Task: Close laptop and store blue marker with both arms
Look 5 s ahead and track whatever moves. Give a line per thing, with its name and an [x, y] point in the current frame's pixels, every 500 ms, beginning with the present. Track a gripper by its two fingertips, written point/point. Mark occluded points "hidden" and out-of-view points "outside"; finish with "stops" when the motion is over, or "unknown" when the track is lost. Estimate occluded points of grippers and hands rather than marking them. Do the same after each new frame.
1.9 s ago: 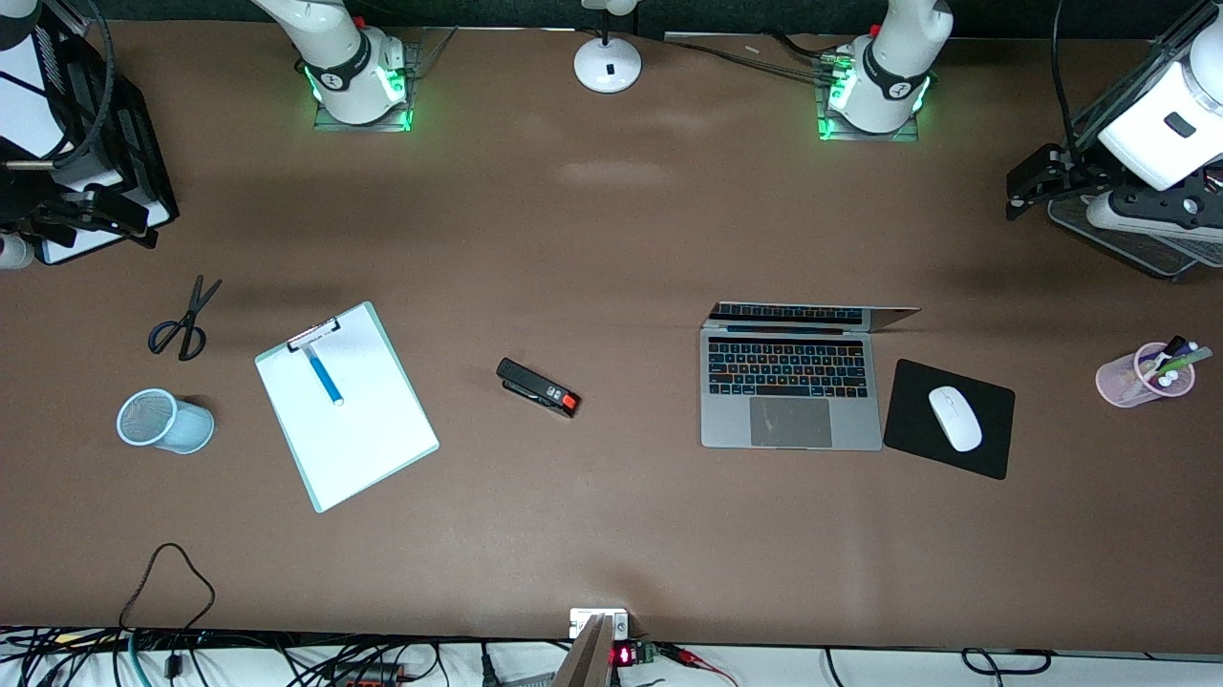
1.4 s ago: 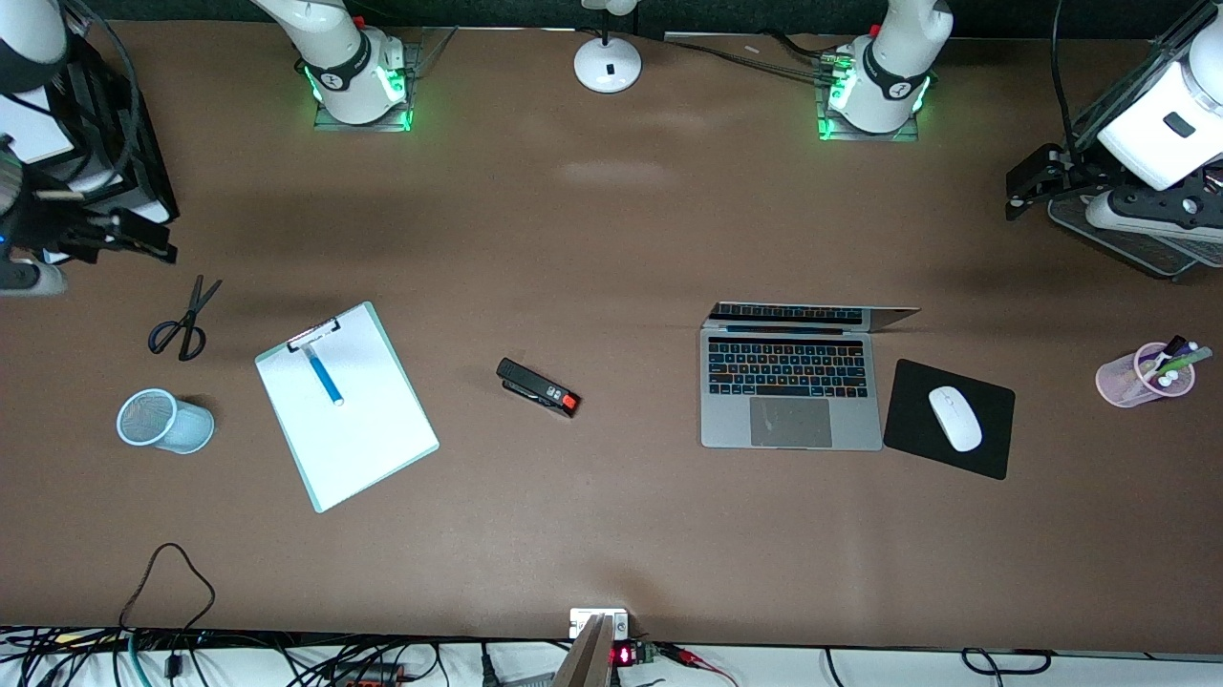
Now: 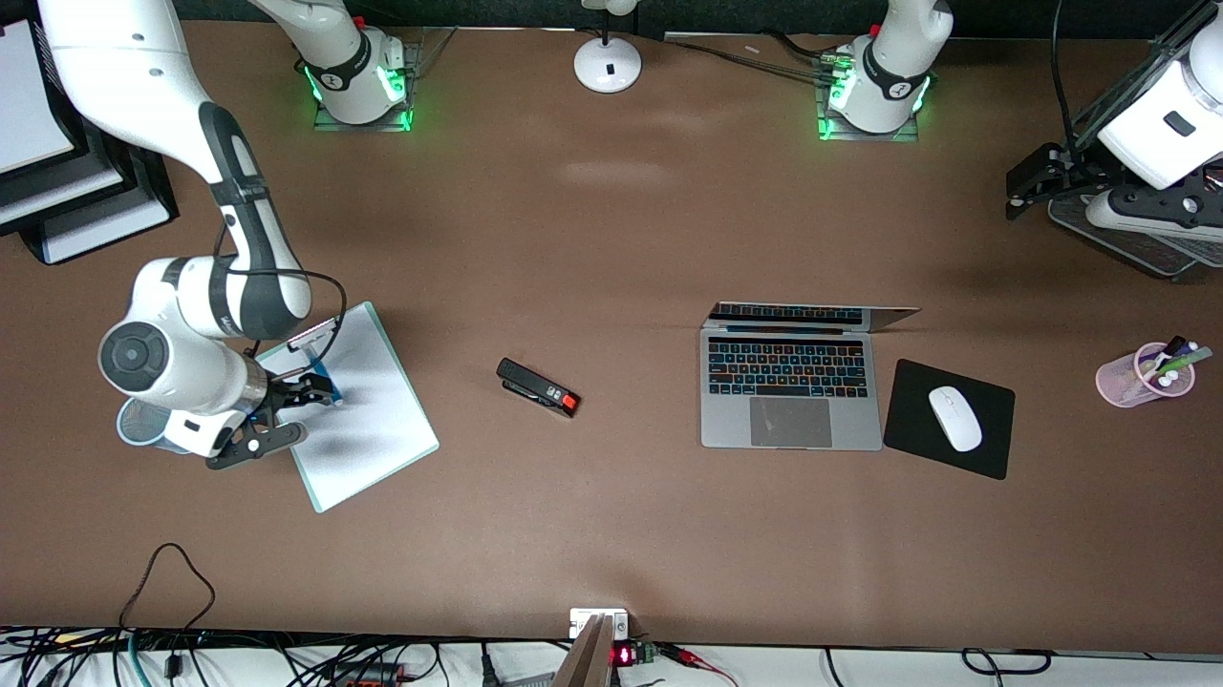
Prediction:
blue marker: [323, 374] [323, 374] [323, 374] [323, 374] [323, 374] [323, 374] [323, 374] [323, 374] [316, 377] [280, 390] [229, 402]
robot's right gripper: [271, 420]/[324, 401] [293, 424]/[342, 401] [305, 416]/[352, 391] [312, 411]/[353, 389] [314, 409]/[350, 390] [318, 407]/[347, 392] [325, 405]/[342, 395] [329, 402]/[338, 398] [324, 407]/[333, 402] [291, 418]/[301, 412] [232, 421]/[243, 412]

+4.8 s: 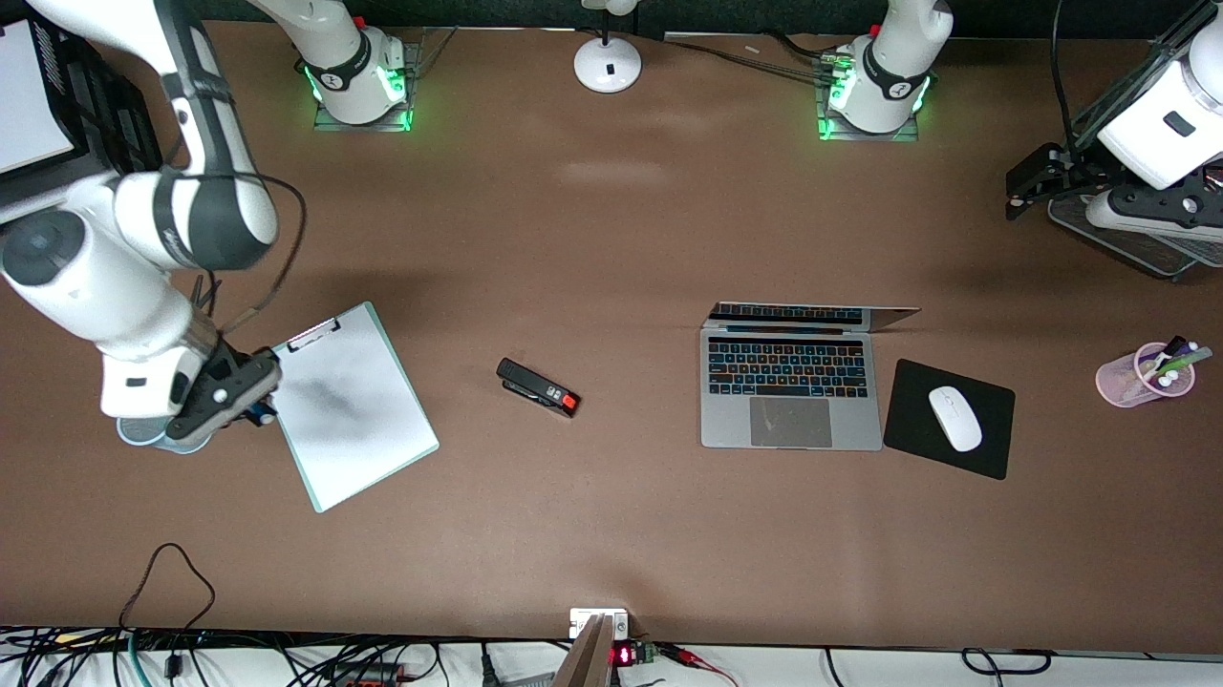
blue marker: [250, 401] [196, 404] [170, 400] [163, 390] [153, 375] [142, 377] [135, 384] [141, 388] [142, 393] [146, 404] [154, 414]
robot's right gripper: [258, 421]/[269, 413] [198, 421]/[208, 410] [179, 410]/[185, 398] [195, 389]/[198, 378] [177, 368]/[180, 357] [165, 366]/[166, 355] [150, 373]/[151, 362] [157, 373]/[158, 363] [153, 378]/[154, 368] [158, 386]/[159, 376] [165, 390]/[166, 380]

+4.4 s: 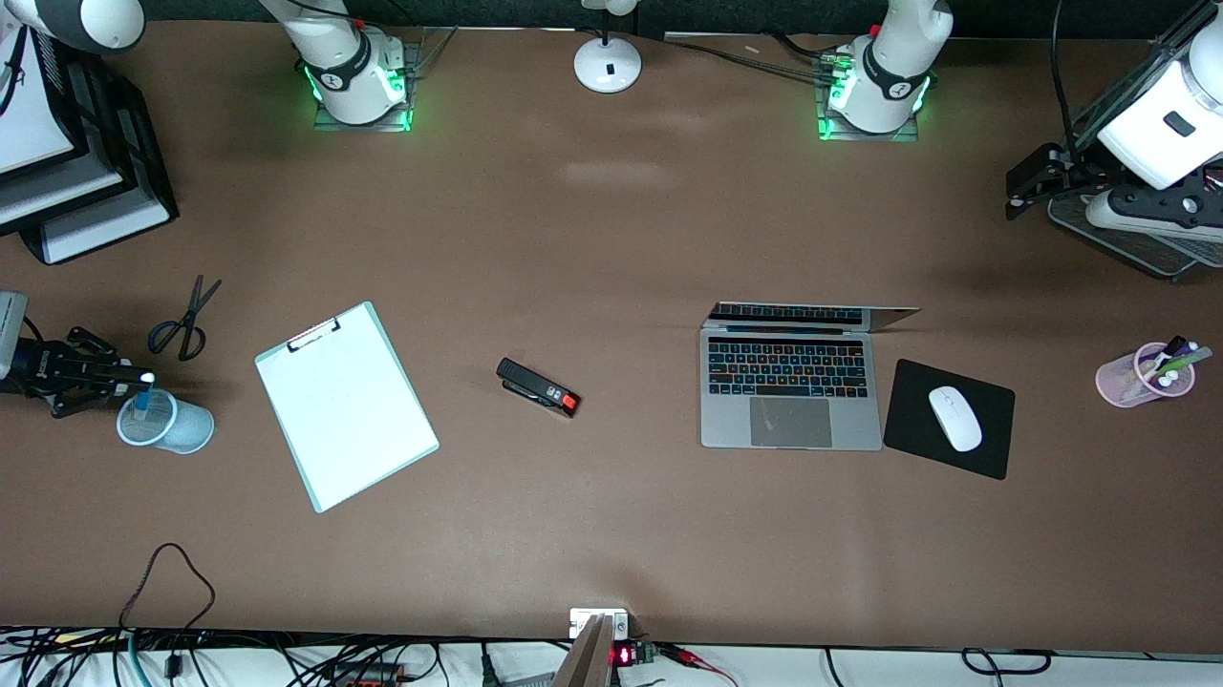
blue marker: [143, 401] [151, 411] [159, 421] stops
robot's left gripper: [1008, 217]/[1090, 227] [1008, 217]/[1090, 227] [1008, 217]/[1090, 227] [1008, 217]/[1090, 227] [1005, 222]/[1086, 233] [1006, 226]/[1087, 237] [977, 254]/[1051, 265] [937, 275]/[1003, 287] [865, 264]/[929, 266] [836, 278]/[895, 277] [813, 303]/[870, 302]
robot's right gripper: [153, 385]/[154, 375] [168, 389]/[169, 379] [157, 397]/[160, 376] [116, 410]/[130, 352] [102, 391]/[128, 330] [138, 363]/[186, 325] [153, 314]/[222, 308] [74, 281]/[150, 288] [62, 263]/[136, 269] [71, 258]/[144, 261] [65, 246]/[139, 249]

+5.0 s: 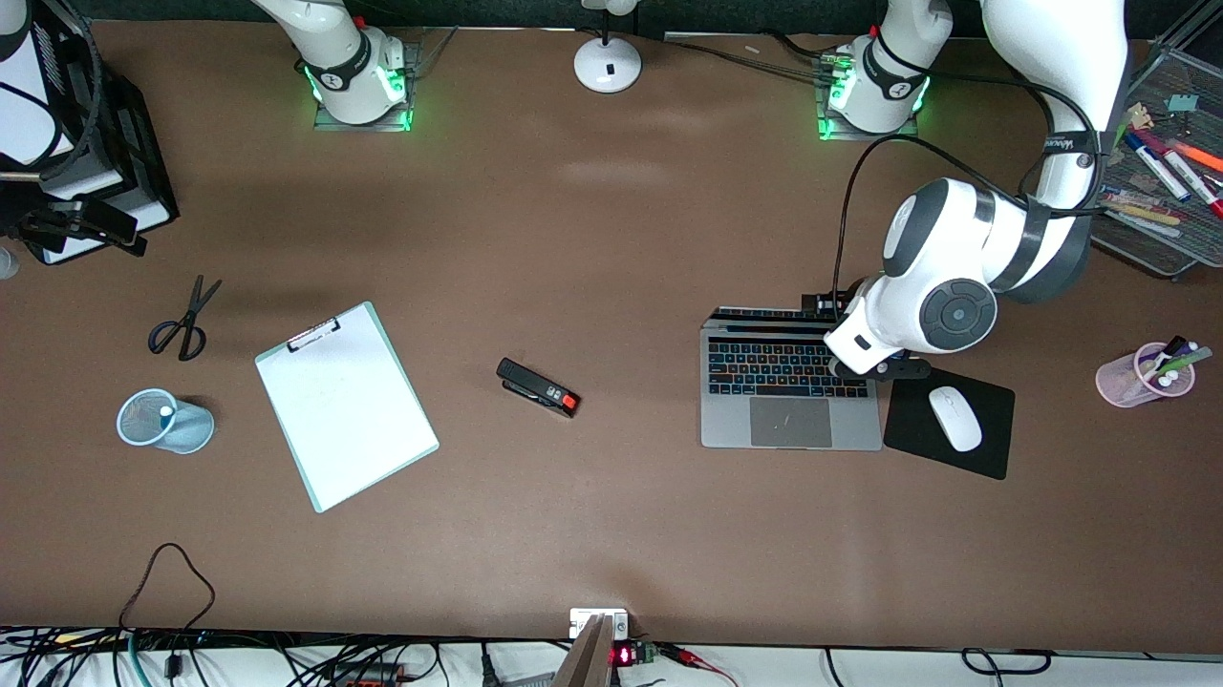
robot's left gripper: [813, 304]/[870, 303] [809, 325]/[866, 325] [799, 345]/[854, 344] [788, 370]/[842, 368] [779, 393]/[831, 391] [771, 410]/[822, 407] [761, 408]/[810, 406] [772, 425]/[824, 422] [919, 397]/[986, 393] [1010, 342]/[1084, 340] [1053, 273]/[1134, 271]

